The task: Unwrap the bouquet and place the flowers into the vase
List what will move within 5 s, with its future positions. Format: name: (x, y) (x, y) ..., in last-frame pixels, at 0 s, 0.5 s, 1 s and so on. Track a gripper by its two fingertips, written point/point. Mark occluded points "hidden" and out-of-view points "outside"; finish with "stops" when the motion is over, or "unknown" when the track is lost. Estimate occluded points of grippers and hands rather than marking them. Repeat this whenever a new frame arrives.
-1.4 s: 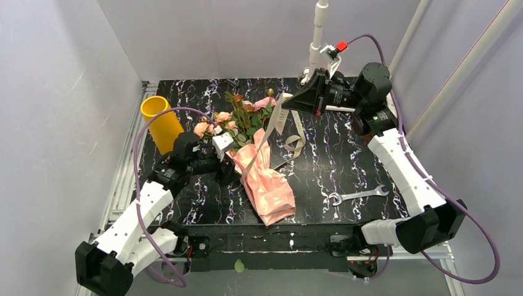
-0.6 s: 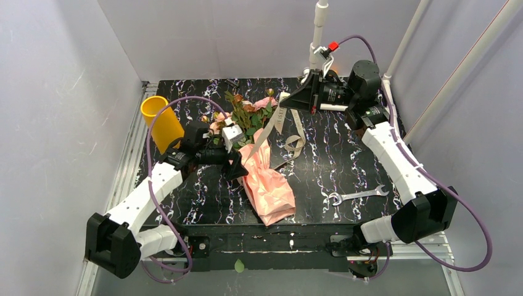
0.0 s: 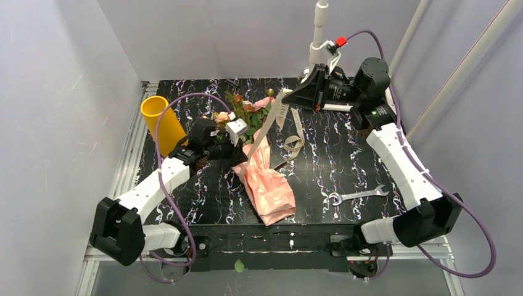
beige ribbon: (279, 132) (270, 139) (261, 145) (254, 148) (254, 144) (252, 139) (250, 138) (248, 137) (246, 132) (245, 128) (248, 132)
robot's left gripper: (248, 157)/(249, 158) (246, 144)/(246, 144) (250, 120)/(250, 120) (248, 111)/(248, 111) (248, 103)/(248, 103) (240, 91)/(240, 91) (238, 94)/(238, 94) (234, 90)/(234, 90) (232, 83)/(232, 83) (225, 78)/(225, 78) (223, 100)/(223, 100)
robot's right gripper: (282, 98)/(282, 98) (288, 112)/(288, 112) (280, 144)/(285, 138) (271, 163)/(281, 145) (247, 162)/(255, 144) (240, 157)/(242, 154) (241, 154)/(241, 154) (234, 155)/(241, 148) (224, 164)/(232, 157) (228, 164)/(230, 162) (232, 148)/(232, 148)

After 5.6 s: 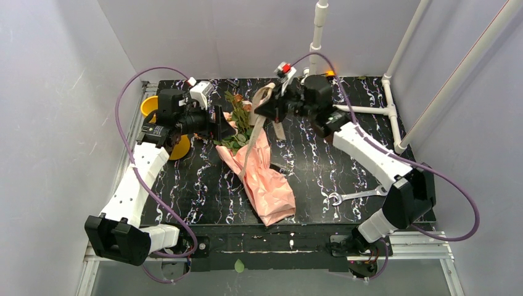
beige ribbon: (262, 128) (294, 110) (343, 102) (369, 100) (360, 115) (354, 127) (351, 134) (352, 137) stops
robot's left gripper: (221, 128)/(235, 131) (220, 155)/(235, 164) (219, 156)/(233, 167) (219, 156)/(233, 167) (219, 155)/(234, 166) (219, 155)/(234, 166) (219, 155)/(234, 166) (204, 158)/(220, 173) (205, 165)/(216, 184) (209, 167)/(222, 185) (209, 167)/(222, 184)
robot's right gripper: (255, 109)/(255, 109) (301, 72)/(301, 72) (364, 51)/(364, 51) (382, 52)/(382, 52) (362, 97)/(362, 97) (357, 125)/(357, 125) (354, 134)/(365, 125) (343, 128)/(359, 114) (292, 141)/(304, 126) (241, 173)/(250, 159) (241, 169)/(241, 169)

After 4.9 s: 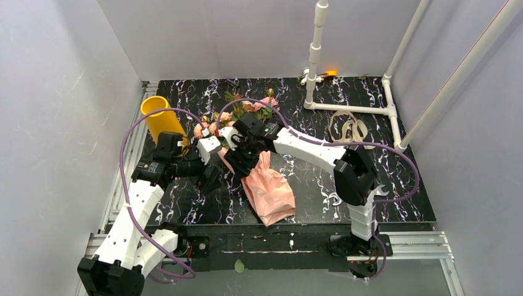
pink wrapping paper: (263, 179) (262, 174) (265, 170) (277, 168) (282, 166) (281, 165) (279, 164) stops
peach rose stem: (239, 146) (238, 144) (239, 143) (240, 142) (240, 140) (239, 137) stops
peach rose stem: (226, 150) (225, 148) (225, 147) (226, 147) (226, 145) (226, 141) stops
robot's left gripper: (209, 167)/(222, 185) (210, 166)/(223, 184) (218, 155)/(229, 174) (236, 158)/(241, 178) (229, 170)/(229, 170) (219, 166)/(219, 166) (220, 153)/(225, 167) (229, 130)/(240, 151) (258, 136)/(266, 157) (262, 141)/(268, 161) (251, 140)/(256, 160)
robot's right gripper: (237, 178)/(243, 168) (243, 159)/(243, 159) (289, 132)/(289, 132) (309, 139)/(309, 139) (330, 145)/(330, 145) (341, 161)/(341, 161) (330, 161)/(341, 149) (319, 135)/(337, 118) (295, 149)/(308, 137) (296, 169)/(305, 164) (300, 172)/(309, 168)

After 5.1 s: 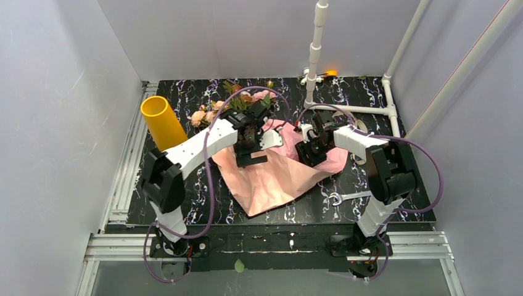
pink wrapping paper: (275, 165) (268, 170) (264, 171) (264, 176) (269, 188) (266, 182) (264, 185) stops
robot's left gripper: (238, 141)/(242, 164) (219, 168)/(220, 191) (211, 166)/(218, 188) (204, 178)/(212, 198) (199, 177)/(207, 197) (197, 171)/(206, 189) (187, 186)/(193, 207) (184, 187)/(192, 207) (194, 168)/(207, 186) (198, 150)/(218, 162) (195, 146)/(217, 154)
robot's right gripper: (300, 171)/(308, 167) (295, 177)/(302, 172) (298, 195)/(299, 187) (312, 217)/(310, 199) (315, 206)/(316, 188) (311, 192)/(314, 175) (311, 193)/(315, 174) (320, 197)/(324, 179) (303, 174)/(310, 157) (270, 134)/(284, 128) (255, 133)/(266, 133)

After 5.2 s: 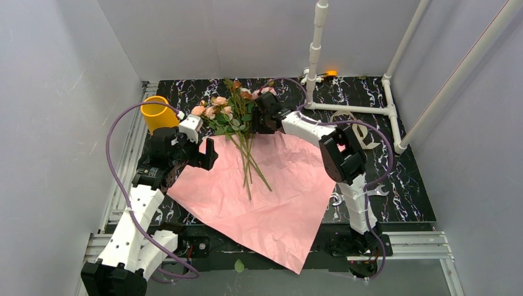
large pink rose stem: (257, 123) (258, 119) (259, 112) (255, 95) (242, 94) (225, 111) (178, 87) (117, 48) (135, 41) (137, 53) (138, 75)
robot's left gripper: (196, 147)/(217, 154) (197, 147)/(218, 154) (196, 148)/(218, 155) (204, 134)/(224, 141) (224, 118)/(235, 123) (231, 113)/(233, 114) (206, 98)/(207, 99) (127, 56)/(128, 57) (142, 43)/(142, 43) (139, 66)/(140, 66) (135, 82)/(155, 79)
robot's right gripper: (251, 131)/(261, 131) (255, 134)/(257, 134) (258, 122)/(259, 122) (260, 114)/(261, 114) (246, 126)/(246, 125) (235, 143)/(235, 142) (241, 148)/(248, 135) (254, 136)/(268, 122) (254, 140)/(267, 125) (255, 143)/(268, 127) (256, 146)/(268, 130)

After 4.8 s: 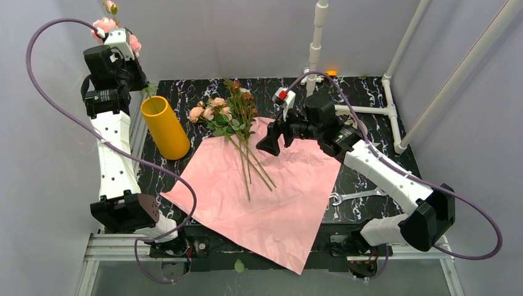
large pink rose stem: (135, 64) (142, 81) stops
peach rose stem: (236, 131) (236, 131) (236, 131) (236, 131) (236, 131) (236, 129) (236, 126) (238, 124) (252, 140) (251, 145) (247, 133)
robot's left gripper: (143, 75)/(144, 75) (132, 86)/(158, 82) (119, 102)/(151, 96) (158, 143)/(183, 141) (163, 146)/(187, 145) (164, 145)/(188, 143) (166, 144)/(190, 143) (171, 142)/(193, 141) (172, 140)/(194, 139) (173, 142)/(194, 141) (181, 141)/(200, 144)
robot's right gripper: (256, 145)/(268, 129) (257, 148)/(270, 132) (260, 142)/(274, 132) (248, 146)/(256, 140) (249, 152)/(253, 148) (250, 153)/(252, 152) (247, 135)/(249, 134) (256, 137)/(257, 136) (270, 162)/(271, 161) (271, 167)/(271, 167) (267, 156)/(267, 156)

